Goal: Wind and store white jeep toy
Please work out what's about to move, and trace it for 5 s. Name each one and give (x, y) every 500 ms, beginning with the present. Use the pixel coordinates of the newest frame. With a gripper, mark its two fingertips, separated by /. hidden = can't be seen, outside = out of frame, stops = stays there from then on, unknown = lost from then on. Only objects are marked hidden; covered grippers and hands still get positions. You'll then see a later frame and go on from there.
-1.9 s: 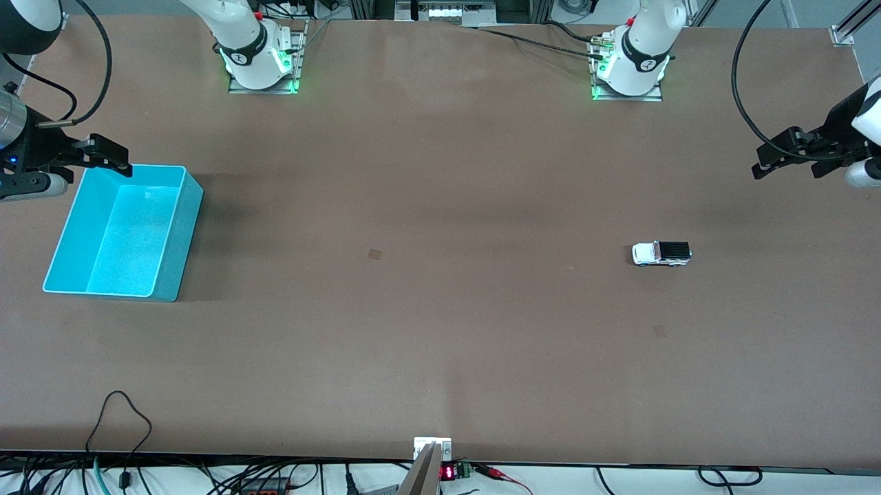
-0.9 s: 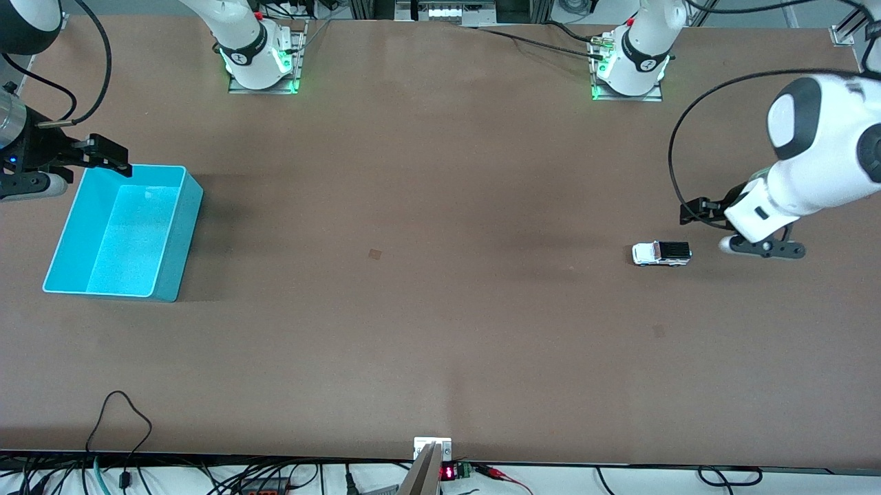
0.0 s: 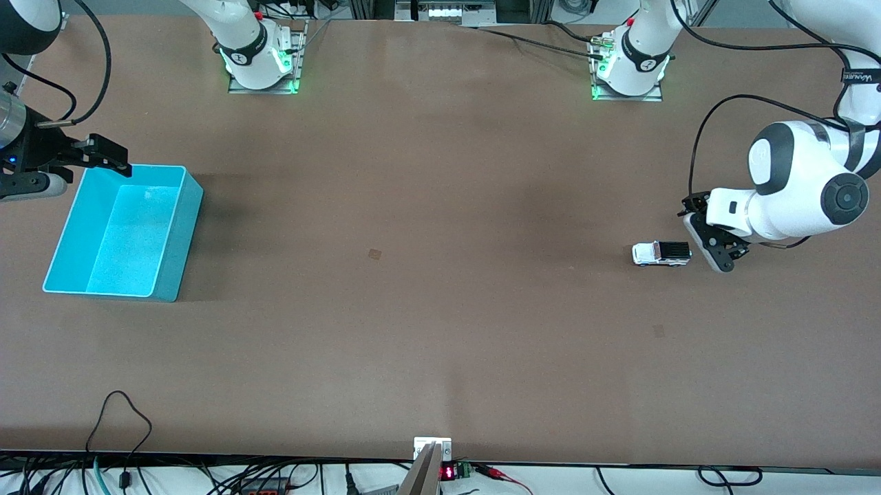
robot's left gripper: (681, 215)/(703, 247) (678, 227)/(687, 264) (677, 228)/(679, 264) (679, 229)/(679, 264) (674, 229)/(674, 263) (672, 231)/(672, 265) (670, 233)/(670, 265) (668, 237)/(668, 263) stops

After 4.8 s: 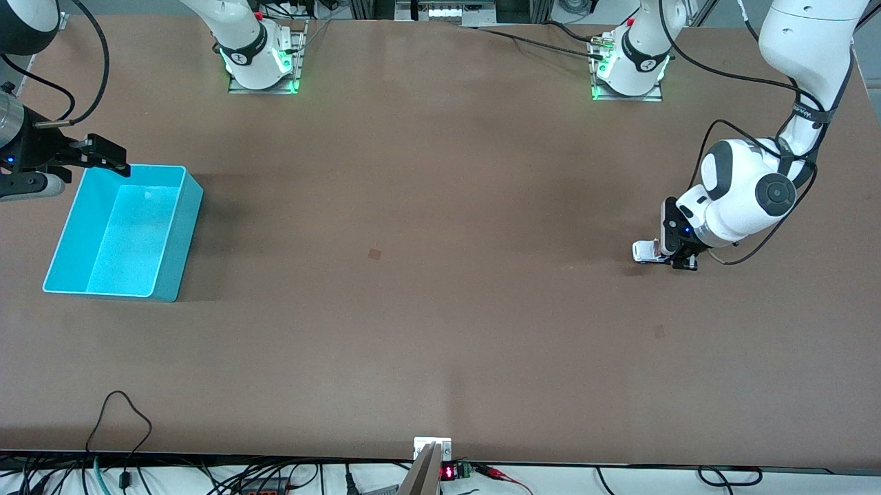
white jeep toy: (661, 252) (662, 252) (669, 253) (678, 253) (690, 253) (702, 253) (718, 253) (731, 253) (738, 252) (715, 253) (660, 248)
robot's left gripper: (667, 242)/(668, 261) (668, 243)/(668, 261) (675, 243)/(677, 262) (683, 243)/(685, 262) (697, 244)/(699, 262) (708, 244)/(710, 262) (723, 243)/(725, 262) (736, 243)/(739, 261) (748, 242)/(751, 261) (732, 242)/(732, 276) (762, 237)/(762, 275)

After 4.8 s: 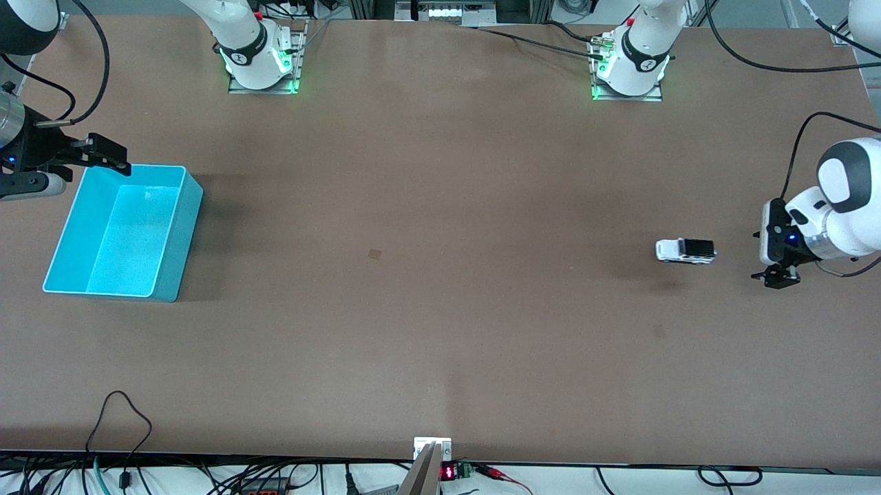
white jeep toy: (686, 250) (610, 245) (517, 238) (416, 229) (339, 223) (282, 219) (225, 215) stops
robot's left gripper: (756, 238)/(754, 275) (761, 238)/(762, 277) (756, 244)/(763, 285) (723, 251)/(741, 293) (699, 239)/(732, 273) (709, 237)/(753, 258) (724, 242)/(771, 250) (759, 231)/(808, 233) (756, 215)/(807, 214) (763, 193)/(815, 192) (756, 178)/(808, 177)
robot's right gripper: (73, 176)/(126, 171) (73, 176)/(126, 171) (74, 176)/(127, 171) (82, 183)/(135, 177) (109, 195)/(159, 188) (132, 197)/(178, 182) (156, 202)/(195, 178) (204, 220)/(227, 185) (218, 227)/(229, 191) stops

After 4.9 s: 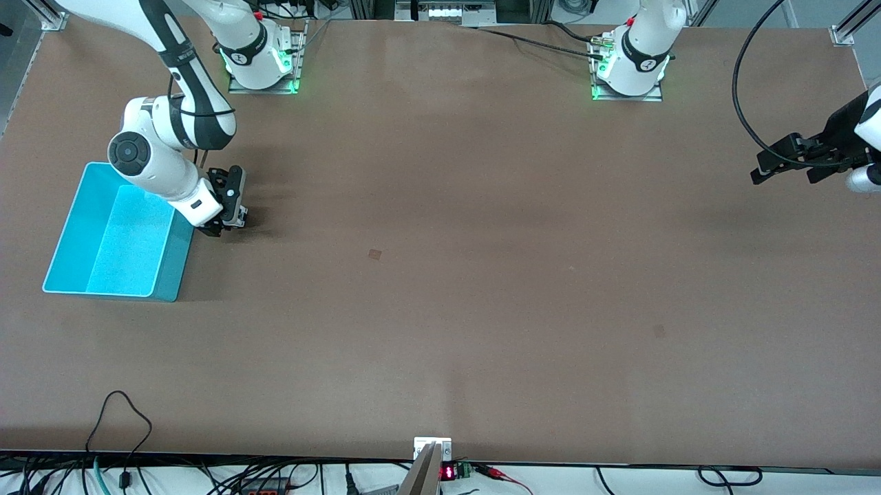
white jeep toy: (222, 214) (221, 217) (221, 219) (220, 221) (217, 226) (204, 233) (180, 231) (145, 219) (127, 211) (137, 212) (141, 214)
robot's left gripper: (756, 179)/(807, 179) (761, 171)/(813, 171) (760, 168)/(812, 168) (756, 166)/(808, 166) (755, 166)/(807, 166) (755, 165)/(807, 166) (750, 158)/(804, 160) (743, 156)/(797, 158) stops
robot's right gripper: (225, 228)/(232, 194) (223, 234)/(230, 201) (224, 234)/(230, 203) (227, 232)/(230, 213) (222, 242)/(232, 224) (211, 260)/(230, 244) (155, 232)/(178, 221) (108, 222)/(132, 215) (118, 228)/(140, 224) (126, 227)/(147, 224) (131, 226)/(152, 223)

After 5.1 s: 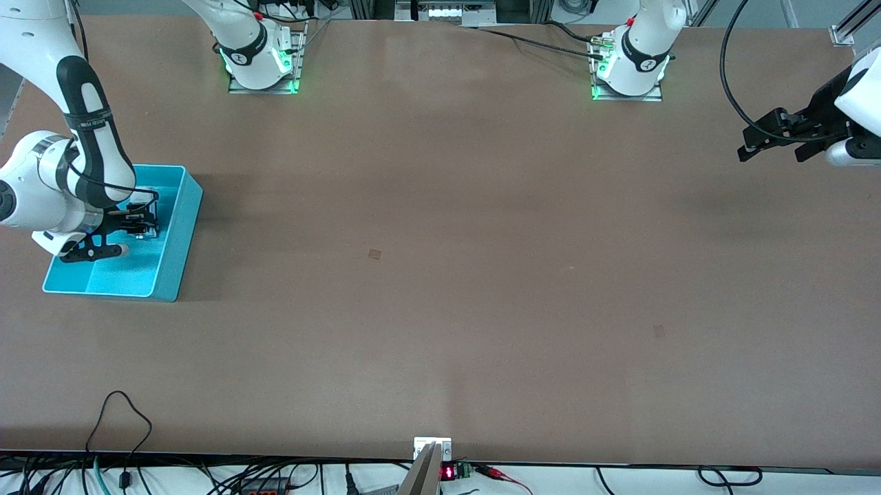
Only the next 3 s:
robot's left gripper: (742, 156)/(794, 157) (744, 161)/(796, 161) (749, 172)/(800, 172) (743, 181)/(794, 181) stops
robot's right gripper: (131, 226)/(152, 223) (133, 225)/(153, 223) (127, 225)/(159, 222) (114, 232)/(151, 226) (74, 246)/(117, 238) (47, 243)/(101, 226) (59, 196)/(114, 186)

